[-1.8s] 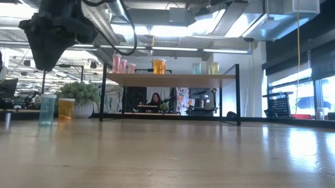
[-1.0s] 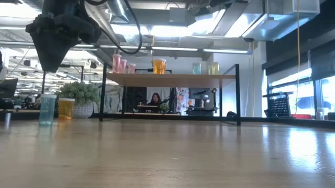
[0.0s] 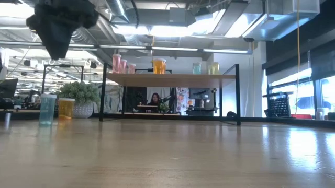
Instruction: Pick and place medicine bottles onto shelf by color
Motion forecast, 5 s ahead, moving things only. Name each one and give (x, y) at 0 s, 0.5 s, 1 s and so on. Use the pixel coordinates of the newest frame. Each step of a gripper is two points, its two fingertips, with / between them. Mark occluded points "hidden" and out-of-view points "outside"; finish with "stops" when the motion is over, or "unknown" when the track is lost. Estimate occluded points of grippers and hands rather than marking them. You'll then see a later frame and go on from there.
robot's left gripper: (54, 60)/(59, 59) (51, 43)/(56, 39) (47, 41)/(51, 37) (45, 40)/(49, 36) (43, 39)/(47, 35) (52, 37)/(56, 31) (48, 57)/(53, 52) (46, 77)/(53, 75) (49, 77)/(56, 74) (48, 77)/(55, 74) (44, 81)/(52, 77)
robot's right gripper: outside (149, 4)/(148, 13) (119, 43)/(121, 49) (105, 45)/(108, 51) (107, 39)/(110, 46) (165, 6)/(161, 18) outside/(205, 12) outside/(213, 9) stops

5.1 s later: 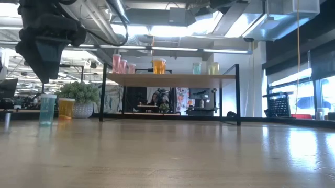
tall teal medicine bottle: (48, 110) (48, 110) (48, 110) (48, 110) (48, 108) (65, 85) (105, 38) (130, 14) (135, 10) (138, 8) (139, 7)
robot's left gripper: (45, 82)/(52, 78) (45, 91)/(51, 88) (44, 98)/(50, 96) (46, 101)/(52, 100) (48, 101)/(51, 100) (62, 82)/(65, 80) (103, 32)/(106, 25) (126, 9)/(128, 2) (133, 1)/outside stops
robot's right gripper: outside/(211, 8) outside/(211, 8) outside/(211, 8) outside/(211, 8) outside/(210, 7) outside/(210, 7) outside/(204, 2) outside (155, 1)/(155, 14) (140, 1)/(141, 15) (139, 3)/(140, 14)

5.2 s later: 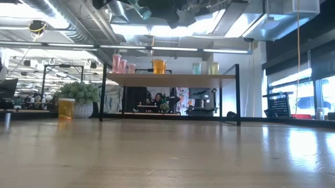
tall teal medicine bottle: (139, 7) (139, 7) (140, 8) (140, 8) (140, 8) (140, 8) (141, 10) (153, 7) (167, 4) (181, 1) (193, 2)
robot's left gripper: outside (134, 0)/outside outside (135, 3)/outside (135, 4)/outside (135, 2)/outside outside outside outside stops
robot's right gripper: (139, 4)/(140, 13) (139, 4)/(140, 12) (139, 4)/(140, 12) (139, 5)/(140, 13) (139, 4)/(139, 12) (139, 5)/(140, 13) (141, 8)/(141, 16) (149, 6)/(149, 13) (167, 1)/(167, 7) outside/(179, 5) (194, 4)/(195, 8)

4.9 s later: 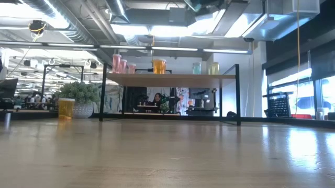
tall teal medicine bottle: (192, 2) (197, 4) (202, 20) (201, 34) (201, 51) (200, 57) (200, 58) (201, 59) (201, 59) (201, 61) (201, 63)
robot's right gripper: (190, 2)/(191, 7) (196, 6)/(197, 10) (199, 21)/(201, 25) (195, 35)/(199, 38) (197, 55)/(202, 57) (196, 61)/(202, 62) (196, 62)/(202, 64) stops

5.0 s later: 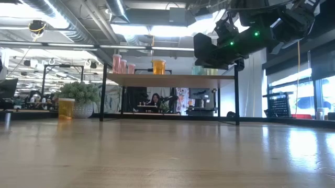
robot's right gripper: (195, 64)/(202, 66) (196, 66)/(204, 68) (196, 65)/(204, 67) (196, 65)/(204, 67) (195, 65)/(202, 67) (195, 64)/(202, 66) (196, 62)/(200, 64) (193, 51)/(198, 53) (193, 55)/(199, 56) (193, 61)/(198, 62) (192, 64)/(197, 65)

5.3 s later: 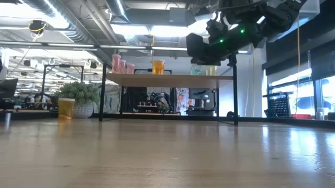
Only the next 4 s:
robot's right gripper: (192, 64)/(196, 65) (191, 64)/(197, 66) (190, 66)/(197, 67) (191, 65)/(197, 66) (191, 62)/(198, 63) (192, 60)/(199, 60) (192, 58)/(199, 58) (192, 52)/(198, 52) (199, 29)/(206, 30)

